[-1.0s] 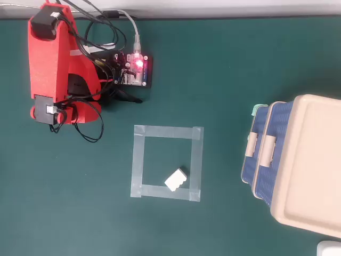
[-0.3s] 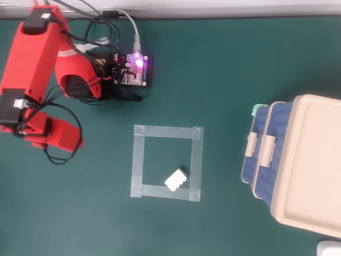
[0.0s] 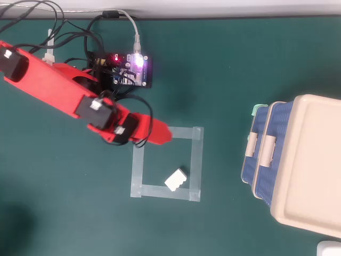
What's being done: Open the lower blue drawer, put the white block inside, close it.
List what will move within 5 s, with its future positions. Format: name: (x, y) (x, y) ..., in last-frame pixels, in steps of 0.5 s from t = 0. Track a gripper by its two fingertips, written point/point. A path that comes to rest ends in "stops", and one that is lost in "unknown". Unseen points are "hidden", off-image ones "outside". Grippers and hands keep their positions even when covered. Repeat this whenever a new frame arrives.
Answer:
white block: (175, 180) (175, 180) (175, 180) (175, 180) (175, 180) (175, 180) (175, 180) (175, 178) (167, 176) (210, 151) (225, 147)
blue drawer with beige handle: (283, 151) (283, 151) (283, 151) (281, 150) (250, 144) (230, 140) stops
gripper: (148, 137)/(162, 138) (216, 141)/(223, 138) (256, 137)/(262, 134) (256, 135)/(258, 135) (193, 128)/(195, 128) (159, 142)/(168, 149) (168, 175)/(180, 184) (174, 178)/(186, 187) (164, 168)/(170, 172) (200, 156)/(208, 160) (221, 140)/(233, 144)

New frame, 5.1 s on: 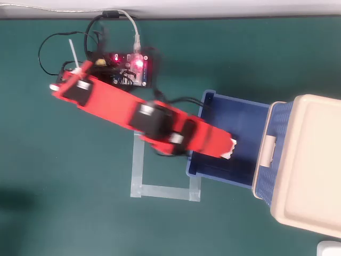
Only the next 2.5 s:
blue drawer with beige handle: (230, 140) (242, 142) (276, 149) (284, 151) stops
gripper: (213, 138)/(228, 142) (168, 127)/(185, 127) (243, 140)/(260, 139) (128, 189)/(144, 196) (78, 127)/(94, 125) (85, 112)/(100, 111)

